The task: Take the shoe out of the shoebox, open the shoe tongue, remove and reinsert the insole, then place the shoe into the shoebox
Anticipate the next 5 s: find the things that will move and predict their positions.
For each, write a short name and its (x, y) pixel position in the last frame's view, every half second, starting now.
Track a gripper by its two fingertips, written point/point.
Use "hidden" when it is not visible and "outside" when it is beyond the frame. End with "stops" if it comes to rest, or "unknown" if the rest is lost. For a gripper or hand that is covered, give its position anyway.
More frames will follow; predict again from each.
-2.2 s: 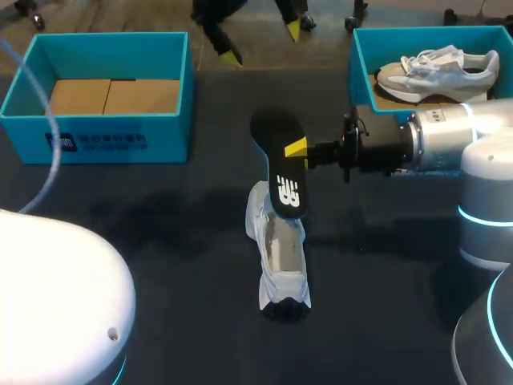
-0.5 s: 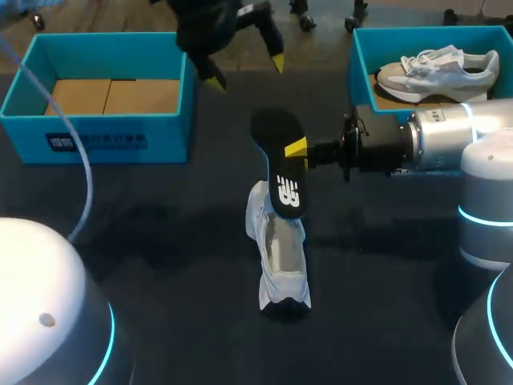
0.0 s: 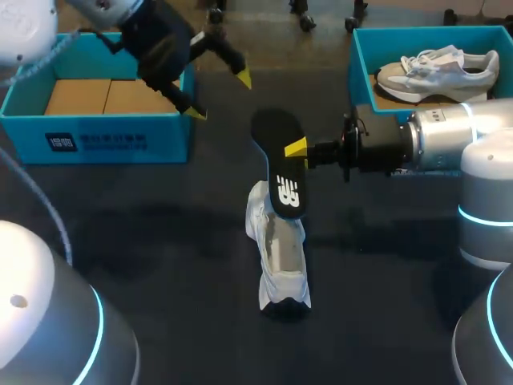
black insole with white logo: (281, 161) (281, 161) (281, 161) (281, 161) (281, 161) (281, 161) (281, 161) (281, 160) (278, 162) (273, 165) (270, 182)
robot's left gripper: (247, 87)/(208, 114) (239, 97)/(210, 131) (224, 104)/(209, 144) (245, 109)/(240, 151) (261, 128)/(260, 150) (275, 134)/(274, 151) (280, 137)/(279, 148) (280, 140)/(280, 143) (283, 142)/(283, 143) (273, 145)/(273, 147) (266, 168)/(265, 169)
robot's right gripper: (285, 155)/(285, 156) (285, 155)/(285, 156) (285, 155)/(285, 156) (285, 155)/(285, 156) (285, 155)/(285, 156) (285, 155)/(285, 156) (285, 155)/(285, 156) (285, 155)/(285, 156) (286, 150)/(289, 166) (310, 159)/(324, 178) (321, 160)/(339, 173)

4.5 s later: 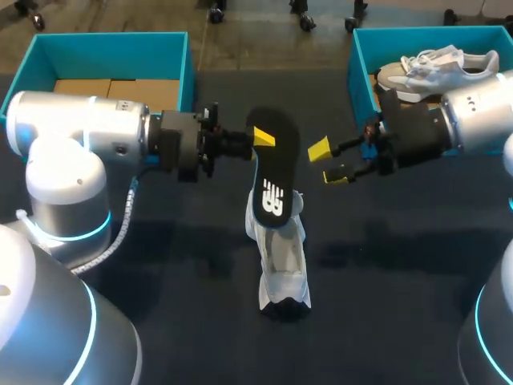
black insole with white logo: (273, 165) (270, 182) (266, 200) (265, 217) (270, 237) (264, 264) (255, 274) (256, 286) (261, 283) (261, 289) (260, 290)
robot's left gripper: (273, 145)/(273, 147) (266, 168)/(265, 169) (262, 180)/(262, 182) (275, 200)/(275, 201) (275, 218)/(275, 219) (270, 249)/(270, 251) (262, 259)/(262, 260) (267, 269)/(267, 271) (272, 269)/(272, 271) (274, 276)/(274, 278) (274, 276)/(274, 277)
robot's right gripper: (310, 159)/(324, 178) (321, 160)/(339, 173) (334, 185)/(357, 175) (341, 208)/(363, 187) (345, 218)/(365, 189) (343, 253)/(356, 214) (343, 258)/(351, 216) (331, 269)/(335, 224) (331, 271)/(333, 226) (325, 274)/(326, 230) (323, 274)/(324, 230)

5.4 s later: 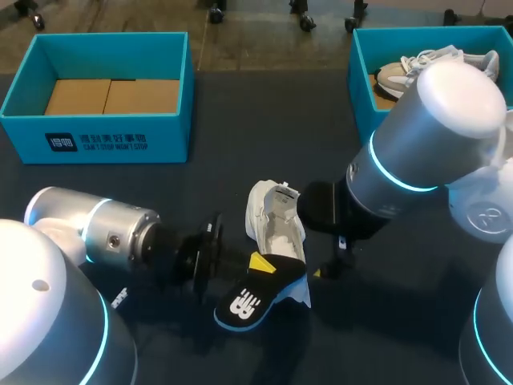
black insole with white logo: (259, 290) (260, 288) (265, 283) (273, 281) (272, 282) (272, 279) (275, 275) (281, 267) (285, 257) (287, 248) (286, 253)
robot's left gripper: (272, 276)/(272, 277) (274, 274)/(274, 276) (278, 269)/(278, 270) (283, 268)/(283, 269) (282, 272)/(282, 273) (280, 268)/(280, 269) (283, 266)/(282, 267) (283, 262)/(283, 263) (284, 259)/(284, 260) (286, 256)/(286, 257) (284, 249)/(284, 258)

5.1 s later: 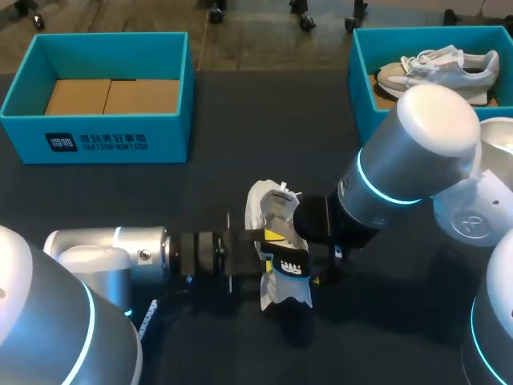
black insole with white logo: (286, 254) (286, 253) (287, 248) (288, 247) (289, 246) (289, 245) (289, 242) (286, 243) stops
robot's left gripper: (284, 244)/(285, 259) (289, 242)/(289, 259) (296, 246)/(296, 256) (289, 247)/(289, 249) (295, 248)/(295, 250) (297, 241)/(297, 252) (302, 247)/(302, 250) (297, 248)/(297, 250) (303, 246)/(303, 252) (295, 245)/(294, 262) (294, 255)/(294, 257)

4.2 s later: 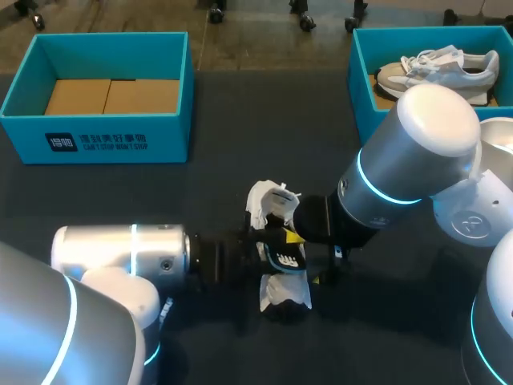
robot's left gripper: (303, 244)/(302, 260) (293, 247)/(292, 262) (292, 254)/(292, 255) (298, 244)/(296, 255) (287, 247)/(285, 259) (289, 256)/(288, 258) (291, 249)/(288, 263) (282, 262)/(282, 264) (288, 252)/(286, 261) (279, 250)/(273, 268) (266, 246)/(257, 260)

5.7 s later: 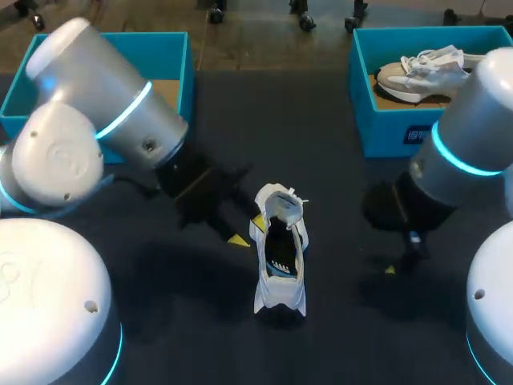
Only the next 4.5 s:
robot's left gripper: (261, 232)/(249, 242) (255, 225)/(255, 225) (255, 223)/(255, 223) (266, 231)/(266, 231) (272, 244)/(272, 244) (277, 253)/(277, 253) (275, 259)/(275, 259) (267, 264)/(267, 264) (265, 272)/(265, 272) (276, 282)/(276, 282)
robot's right gripper: (390, 270)/(377, 228) (416, 263)/(401, 220) (417, 263)/(402, 220) (417, 263)/(403, 221) (417, 263)/(402, 221) (417, 263)/(402, 221) (417, 264)/(402, 221) (424, 263)/(409, 220) (441, 262)/(424, 219) (442, 263)/(425, 220)

